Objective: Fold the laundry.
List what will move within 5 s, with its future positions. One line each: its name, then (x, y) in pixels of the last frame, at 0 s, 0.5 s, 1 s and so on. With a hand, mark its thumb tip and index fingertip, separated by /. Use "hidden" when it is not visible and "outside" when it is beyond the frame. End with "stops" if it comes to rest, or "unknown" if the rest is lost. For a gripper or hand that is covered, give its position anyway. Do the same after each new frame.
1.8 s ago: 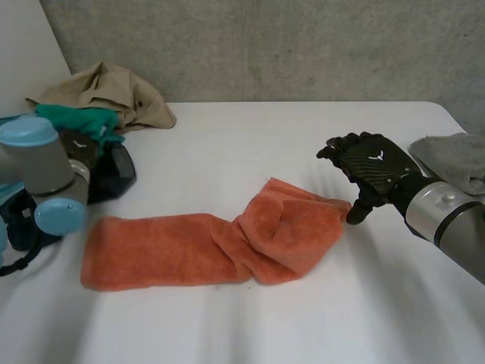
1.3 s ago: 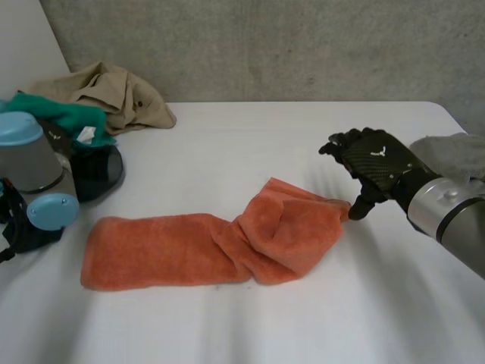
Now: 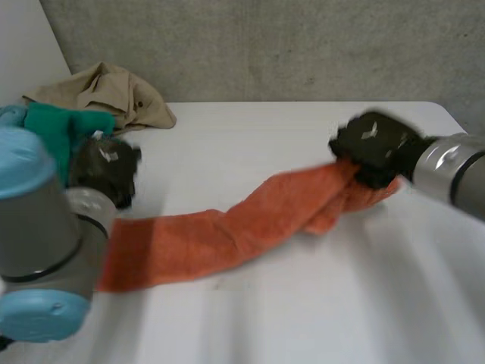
orange towel: (242, 226) (260, 222) (277, 218) (274, 217) (258, 64) (282, 228) (282, 228) (282, 229) (286, 101) (269, 105) (265, 175)
left robot hand: (125, 203)/(138, 153) (143, 223)/(156, 174) (161, 243)/(174, 196) (162, 218)/(170, 188) (145, 80)/(147, 42) (145, 234)/(159, 188) (145, 222)/(159, 167) (153, 222)/(164, 183) outside (155, 188)/(161, 155) (148, 197)/(153, 163)
right robot hand: (359, 177)/(337, 154) (361, 168)/(342, 145) (364, 158)/(347, 136) (364, 167)/(348, 146) (374, 62)/(364, 39) (404, 281)/(351, 227) (398, 208)/(360, 158) (380, 196)/(357, 172) outside (374, 172)/(364, 158) (404, 186)/(395, 172)

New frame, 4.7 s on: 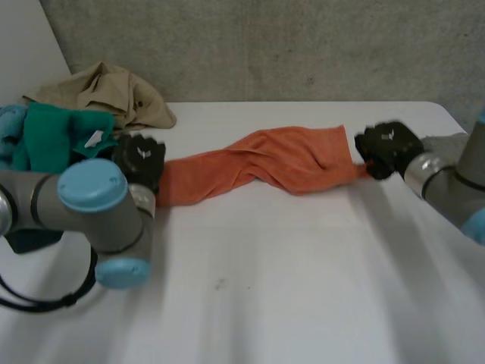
orange towel: (256, 165) (271, 182) (277, 190) (279, 190) (283, 190) (269, 123) (280, 176) (274, 178) (261, 158) (272, 178) (282, 199)
left robot hand: (155, 188)/(161, 155) (143, 203)/(147, 168) (140, 202)/(142, 172) (147, 200)/(151, 174) (150, 198)/(157, 178) (77, 59)/(68, 45) (119, 116)/(122, 96) (142, 166)/(148, 141) (152, 199)/(158, 171) (147, 196)/(153, 167) (142, 192)/(149, 164)
right robot hand: (374, 172)/(364, 158) (424, 195)/(415, 182) (446, 202)/(438, 190) (449, 200)/(441, 186) (457, 189)/(448, 175) outside (430, 137)/(419, 126) (413, 154)/(402, 140) (392, 175)/(380, 158) (409, 176)/(394, 158) (425, 178)/(409, 159)

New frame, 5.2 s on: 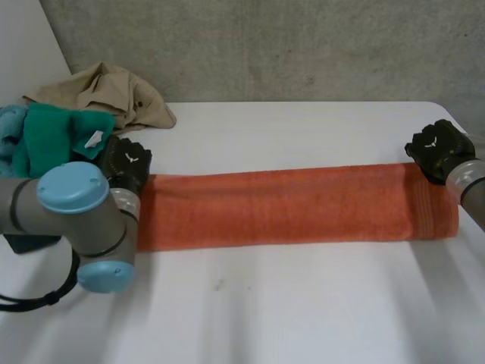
orange towel: (286, 207) (282, 206) (277, 205) (277, 205) (278, 205) (287, 208) (299, 211) (311, 214) stops
gray towel: (456, 167) (456, 167) (456, 167) (456, 167) (456, 167) (456, 167) (456, 167) (456, 167) (456, 167) (453, 160) (448, 153)
left robot hand: (139, 191)/(147, 163) (136, 203)/(144, 158) (133, 215)/(141, 153) (134, 227)/(141, 162) (134, 230)/(140, 164) (133, 231)/(140, 165) (132, 232)/(139, 166) stops
right robot hand: (432, 178)/(415, 159) (436, 192)/(416, 163) (440, 206)/(417, 166) (433, 219)/(419, 187) (440, 214)/(430, 195) outside outside outside (483, 197)/(468, 147) (478, 186)/(462, 137) (468, 172)/(451, 123)

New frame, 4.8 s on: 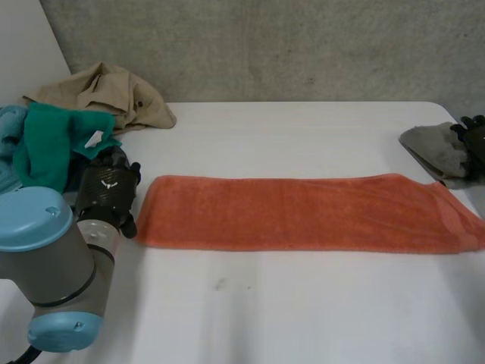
orange towel: (311, 214) (311, 214) (311, 214) (311, 214) (311, 214) (316, 213) (328, 211) (313, 219) (300, 224) stops
left robot hand: (130, 234)/(136, 168) (130, 234)/(135, 168) (127, 230)/(133, 162) (127, 230)/(133, 162) (127, 231)/(133, 162) (127, 230)/(132, 161) (124, 227)/(130, 157) (127, 216)/(133, 144) (198, 214)/(214, 144) (235, 236)/(255, 172) (217, 237)/(233, 171)
right robot hand: (470, 176)/(452, 127) (465, 166)/(449, 117) outside outside (483, 244)/(467, 215) (471, 224)/(463, 204) (399, 178)/(373, 154) (305, 202)/(257, 169) (341, 241)/(298, 191) (392, 257)/(367, 210) (395, 236)/(380, 209)

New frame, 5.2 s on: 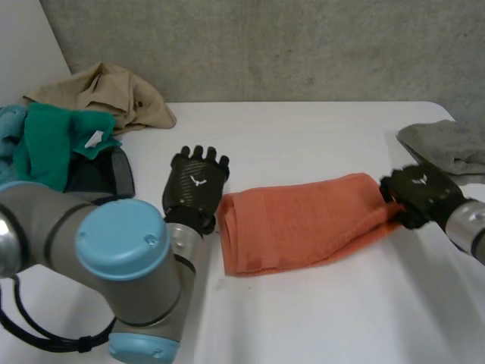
orange towel: (305, 224) (263, 227) (263, 227) (263, 227) (263, 227) (262, 226) (292, 193) (449, 136) (449, 140) (449, 144) (449, 146)
left robot hand: (208, 229)/(224, 161) (180, 207)/(186, 133) (227, 246)/(239, 178) (209, 247)/(219, 175) (180, 251)/(187, 178) (178, 249)/(183, 177) (177, 249)/(182, 176) (177, 249)/(180, 176) (173, 239)/(175, 165) (168, 229)/(169, 155) (149, 213)/(149, 144)
right robot hand: (398, 218)/(386, 199) (255, 265)/(197, 219) (302, 246)/(271, 188) (312, 256)/(277, 200) (306, 273)/(274, 233) (305, 264)/(275, 229) (327, 199)/(299, 169) (477, 120)/(459, 89) (474, 111)/(461, 67) (470, 103)/(463, 45) (450, 117)/(444, 49)

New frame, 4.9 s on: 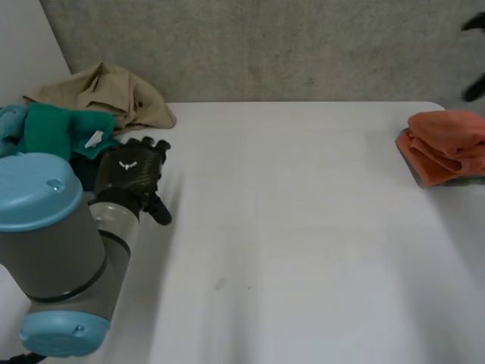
green towel: (61, 144) (61, 144) (62, 142) (104, 131) (185, 181) (217, 201) (215, 200) (257, 223) (286, 240) stops
light blue towel: (8, 148) (8, 148) (8, 148) (40, 150) (101, 162) (126, 167) (101, 149) (81, 154) (76, 163) stops
khaki garment: (106, 99) (106, 99) (106, 99) (111, 99) (115, 101) (117, 102) stops
left robot hand: (165, 221)/(164, 146) (86, 184)/(85, 132) (27, 150)/(24, 119) (100, 129)/(99, 87) (145, 175)/(147, 123) (135, 192)/(140, 146) (63, 141)/(61, 108) (65, 127)/(62, 83) (176, 197)/(190, 143) (229, 210)/(248, 162) (227, 199)/(241, 167)
right robot hand: (467, 96)/(464, 27) (384, 201)/(365, 136) (318, 283)/(286, 221) (322, 267)/(291, 204) (337, 243)/(309, 180) (297, 242)/(269, 183) (270, 237)/(241, 193) (341, 243)/(301, 195) (368, 241)/(328, 176) (382, 265)/(345, 206) (374, 253)/(342, 197)

